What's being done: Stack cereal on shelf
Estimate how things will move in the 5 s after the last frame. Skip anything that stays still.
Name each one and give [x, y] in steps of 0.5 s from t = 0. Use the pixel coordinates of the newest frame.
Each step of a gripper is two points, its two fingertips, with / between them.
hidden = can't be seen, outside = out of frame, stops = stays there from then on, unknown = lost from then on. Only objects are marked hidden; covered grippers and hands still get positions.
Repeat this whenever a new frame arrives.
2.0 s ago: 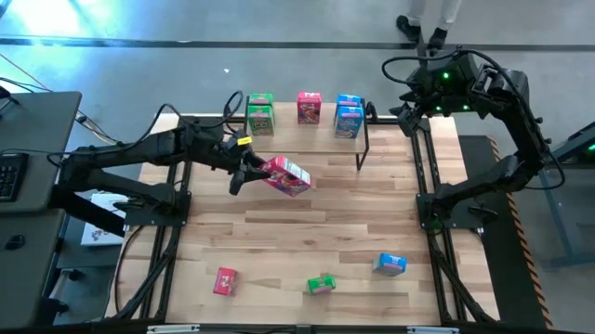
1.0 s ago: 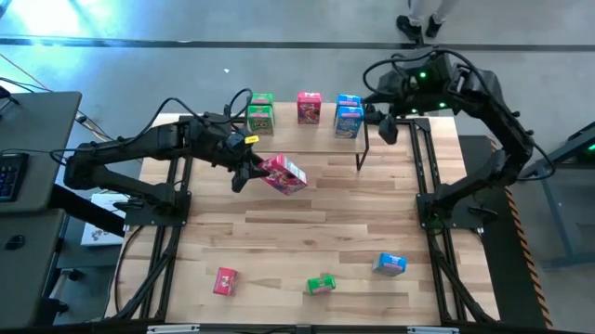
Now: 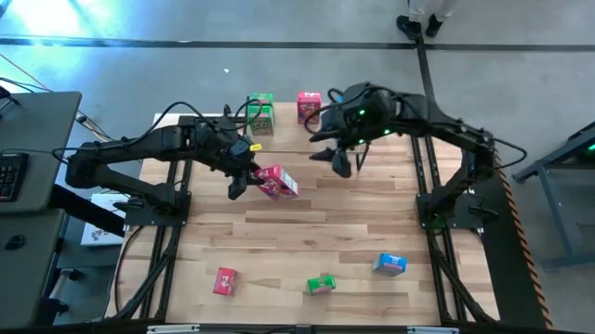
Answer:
pink cereal box: [276, 183] [273, 186] [270, 188] [268, 188] [268, 186] [269, 184] [271, 182] [271, 182] [271, 181] [277, 180] [287, 173]
robot's right gripper: [311, 157]/[311, 141] [287, 176]/[287, 160] [274, 181]/[275, 165] [269, 185]/[270, 170] [270, 184]/[271, 170] [271, 184]/[273, 169] [271, 183]/[273, 170] [272, 182]/[273, 172] [272, 182]/[274, 172] [275, 182]/[277, 172] [286, 178]/[288, 168]

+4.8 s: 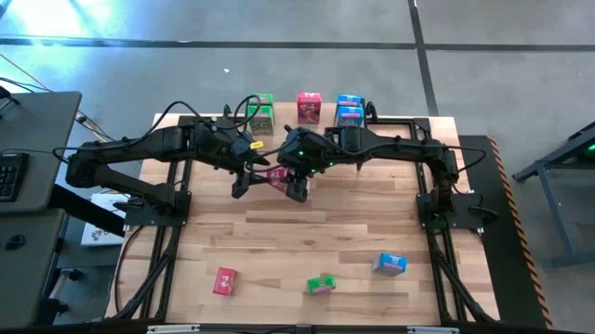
pink cereal box: [281, 179] [296, 163] [321, 124] [329, 114] [319, 122] [310, 129] [303, 131] stops
robot's left gripper: [269, 165]/[270, 180] [269, 165]/[270, 180] [272, 163]/[273, 178] [274, 158]/[276, 173] [274, 157]/[276, 172] [272, 149]/[275, 163] [270, 142]/[275, 156] stops
robot's right gripper: [281, 180]/[283, 170] [295, 163]/[296, 153] [321, 124]/[322, 113] [332, 112]/[332, 101] [332, 118]/[331, 108] [315, 127]/[313, 117] [307, 130]/[307, 121] [306, 127]/[306, 118] [302, 126]/[307, 117] [299, 128]/[305, 120] [300, 130]/[306, 122]

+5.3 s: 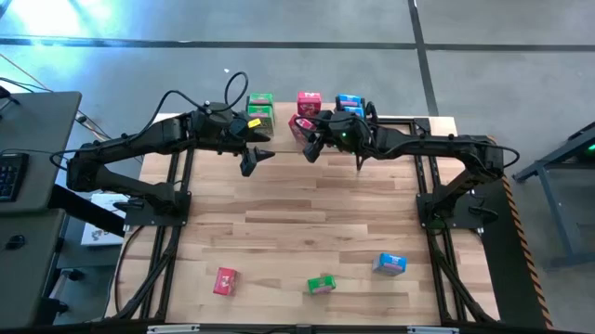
robot's right gripper: [301, 129]/[307, 121] [301, 129]/[309, 120] [302, 127]/[312, 116] [307, 118]/[317, 107] [314, 99]/[324, 85] [315, 100]/[323, 87] [308, 116]/[317, 105] [303, 124]/[311, 113] [303, 128]/[311, 117] stops

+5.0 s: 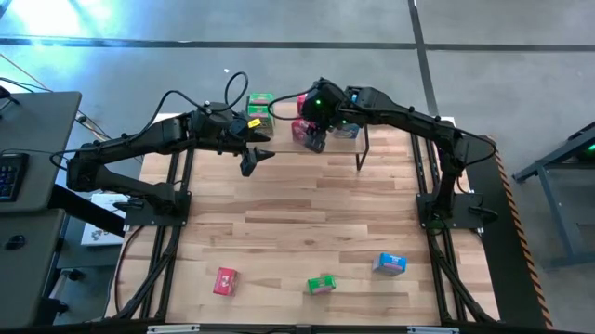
robot's right gripper: [305, 131]/[309, 121] [308, 127]/[310, 116] [311, 122]/[312, 111] [310, 123]/[311, 112] [307, 122]/[307, 111] [309, 121]/[310, 111] [309, 122]/[309, 110] [308, 121]/[309, 108] [311, 116]/[312, 103] [320, 156]/[321, 143] [324, 191]/[325, 177]

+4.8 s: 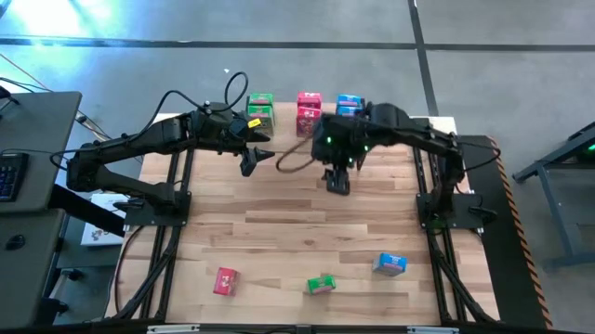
blue cereal box: [390, 264] [390, 264] [390, 264] [390, 264] [390, 264] [390, 264] [388, 264] [380, 258] [364, 236] [349, 201] [347, 163]
robot's right gripper: [323, 179]/[324, 166] [335, 203]/[338, 188] [373, 228]/[375, 214] [393, 259]/[394, 239] [396, 268]/[397, 247] [395, 269]/[396, 250] [392, 268]/[393, 254] [382, 262]/[385, 251] [364, 240]/[368, 230] [349, 203]/[353, 194] [347, 166]/[349, 155]

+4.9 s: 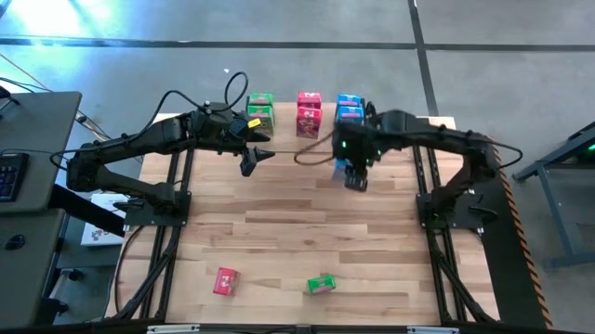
blue cereal box: [347, 168] [350, 142] [349, 134] stops
robot's right gripper: [347, 173]/[349, 163] [351, 148]/[352, 137] [350, 141]/[350, 130] [349, 138]/[350, 128] [349, 139]/[350, 129] [349, 139]/[350, 125] [351, 133]/[353, 119] [350, 133]/[352, 119] [372, 133]/[376, 118] [384, 144]/[390, 131] [381, 152]/[385, 140]

